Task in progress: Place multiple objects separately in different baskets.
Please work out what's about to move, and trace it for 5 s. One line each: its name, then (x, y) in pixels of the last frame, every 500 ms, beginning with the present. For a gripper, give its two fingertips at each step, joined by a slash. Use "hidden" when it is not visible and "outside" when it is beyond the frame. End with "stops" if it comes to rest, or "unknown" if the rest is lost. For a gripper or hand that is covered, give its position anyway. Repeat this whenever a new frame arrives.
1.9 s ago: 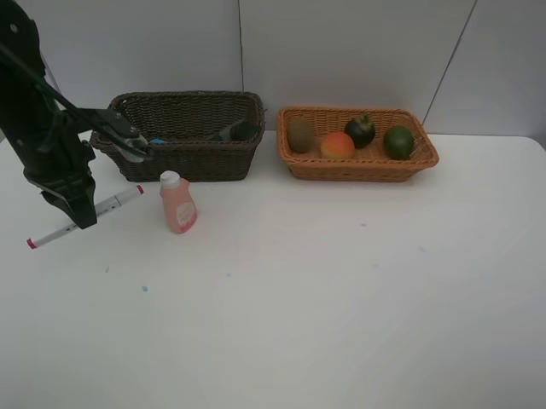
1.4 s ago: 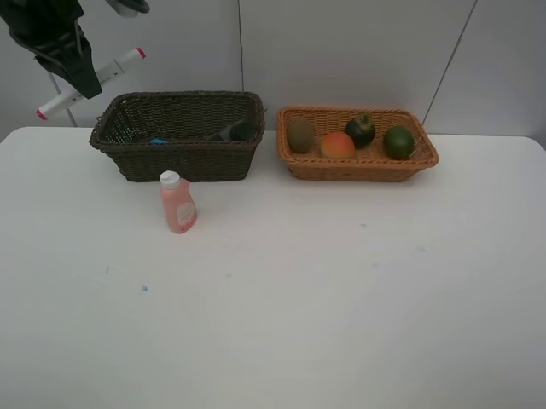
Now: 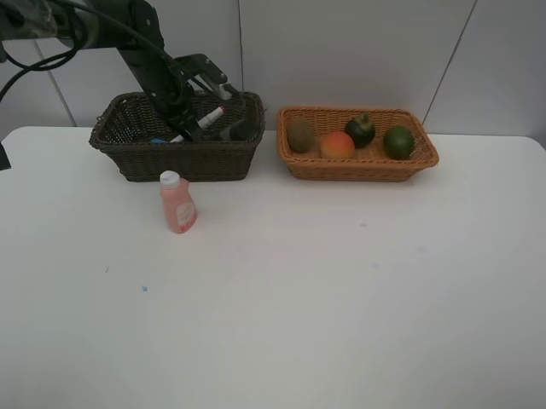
white marker with red ends: (195, 128) (186, 140) stops
black robot gripper: (197, 140)/(190, 135) (202, 140)/(189, 135) (195, 124)/(186, 119) (178, 100)/(172, 95) (169, 73)/(163, 70) (160, 96)/(153, 92) (141, 168)/(130, 160) (151, 197)/(112, 174) (165, 205)/(126, 182) (177, 211)/(138, 189) (183, 220)/(144, 198)

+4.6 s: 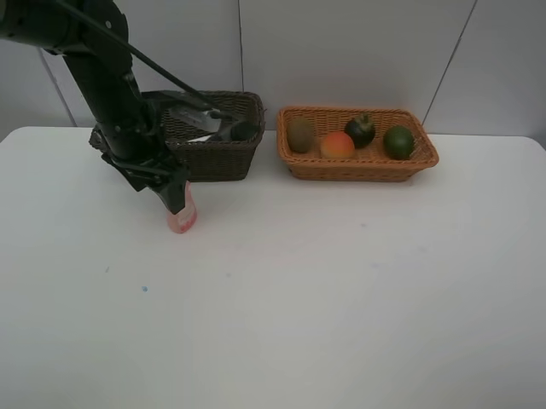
pink bottle with white cap: (178, 203) (178, 203) (178, 203) (177, 204) (181, 205) (181, 206) (177, 184) (169, 141) (164, 96) (170, 93) (174, 113)
black robot gripper: (178, 212)/(139, 190) (184, 221)/(145, 199) (189, 218)/(150, 197) (189, 223)/(152, 202) (179, 219)/(160, 209) (177, 218)/(160, 210) (173, 195)/(156, 187) (165, 151)/(147, 142) (160, 103)/(142, 96) (167, 101)/(150, 94) (173, 122)/(156, 117)

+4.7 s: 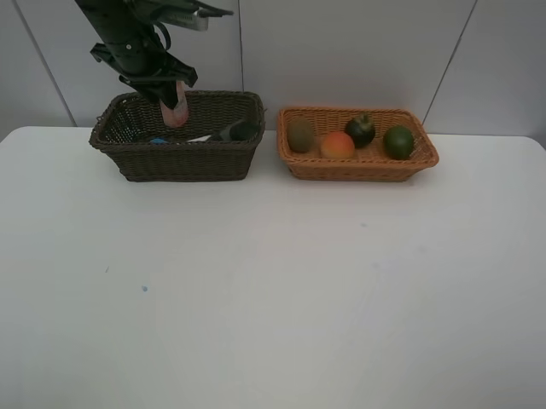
pink bottle with white cap: (173, 100) (174, 119) (178, 118) (187, 120) (201, 124) stops
black robot gripper: (171, 108)/(154, 102) (173, 129)/(157, 124) (178, 128)/(157, 122) (189, 130)/(152, 119) (192, 130)/(152, 120) outside outside outside outside outside outside

